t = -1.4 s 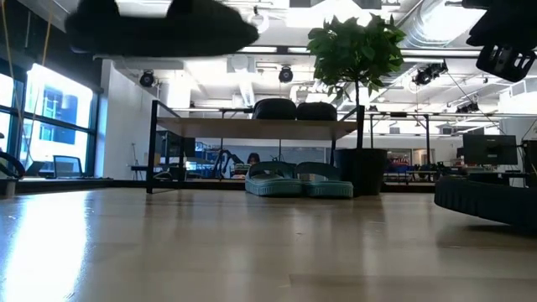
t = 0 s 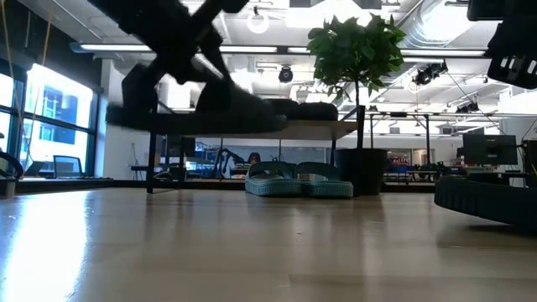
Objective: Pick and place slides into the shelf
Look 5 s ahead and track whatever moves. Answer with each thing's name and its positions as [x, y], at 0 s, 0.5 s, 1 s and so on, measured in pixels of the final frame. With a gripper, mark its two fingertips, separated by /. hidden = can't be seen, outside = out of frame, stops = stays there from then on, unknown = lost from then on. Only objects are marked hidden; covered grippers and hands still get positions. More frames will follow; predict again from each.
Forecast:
black slide sandal: [197, 113] [166, 171] [191, 179] [207, 181] [222, 183] [237, 185] [237, 185] [233, 185] [211, 185] [190, 185] [190, 185]
left gripper: [232, 86]/[222, 94] [214, 143]/[206, 152] [235, 147]/[226, 152] [244, 135]/[233, 148] [253, 124]/[240, 143] [263, 112]/[248, 139] outside outside outside [173, 18]/[169, 23] [67, 61]/[60, 63]
right gripper: outside outside outside outside outside outside outside [361, 190]/[366, 194] [310, 201]/[316, 204] [277, 187]/[281, 190] [277, 177]/[282, 180]

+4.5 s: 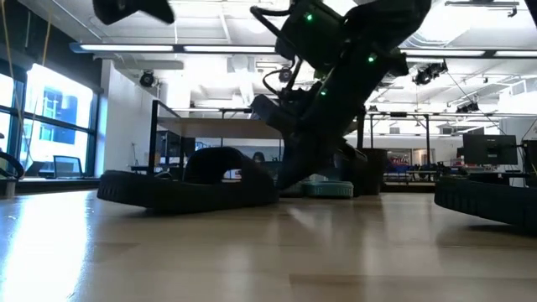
left gripper: [173, 18]/[169, 23] [67, 61]/[60, 63] [65, 124]/[58, 125] [90, 138]/[83, 139] [116, 152]/[109, 154] [138, 148]/[130, 150] [143, 87]/[135, 87] outside outside outside outside
right gripper: [277, 187]/[281, 190] [277, 177]/[282, 180] [274, 180]/[279, 184] [267, 182]/[272, 186] [260, 184]/[264, 188] [258, 181]/[262, 185] [291, 144]/[296, 148] [366, 74]/[373, 77] outside outside outside

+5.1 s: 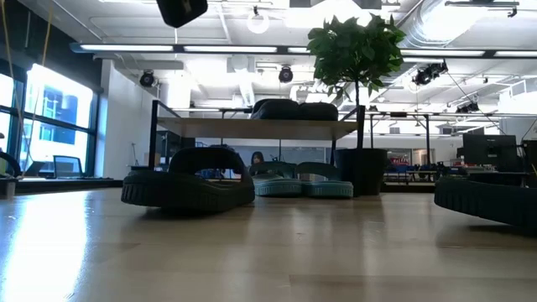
black slide sandal: [508, 202] [508, 202] [508, 202] [509, 201] [507, 202] [502, 202] [498, 202] [492, 203] stops

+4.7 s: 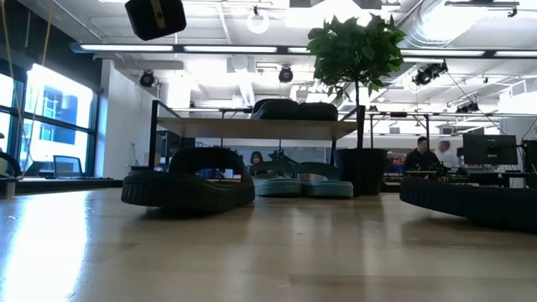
black slide sandal: [492, 203] [492, 203] [488, 203] [483, 197] [485, 180] [464, 109] [443, 88] [324, 110] [159, 132] [164, 134] [164, 134]
right gripper: outside outside outside outside outside outside outside outside outside [442, 75]/[478, 99] [346, 79]/[364, 133]

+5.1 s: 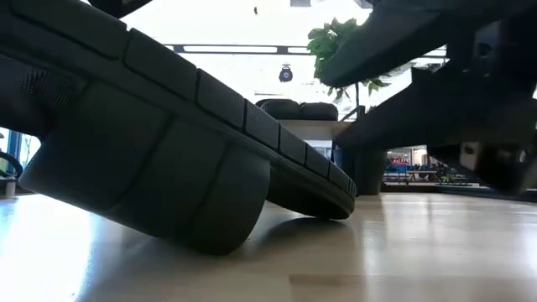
black slide sandal: [164, 134] [164, 134] [164, 134] [164, 134] [164, 134] [165, 131] [176, 129] [208, 112] [255, 68] [242, 37] [215, 10]
right gripper: [321, 80]/[336, 141] [292, 117]/[313, 178] [393, 163]/[408, 176] outside outside outside outside outside outside outside outside

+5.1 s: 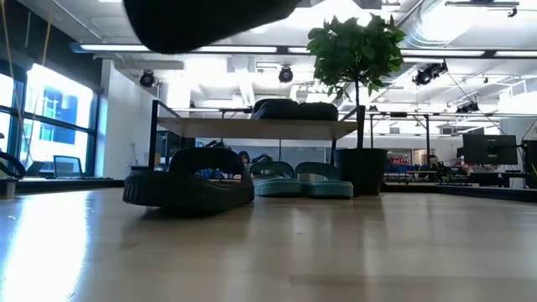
black slide sandal: [210, 4] [269, 18] [254, 14] [243, 4] [243, 4] [243, 4] [257, 7] [322, 30] [379, 97] [372, 128] [362, 137]
right gripper: outside outside outside outside outside outside outside outside [428, 46]/[449, 71] [406, 77]/[426, 99] [393, 94]/[412, 114]

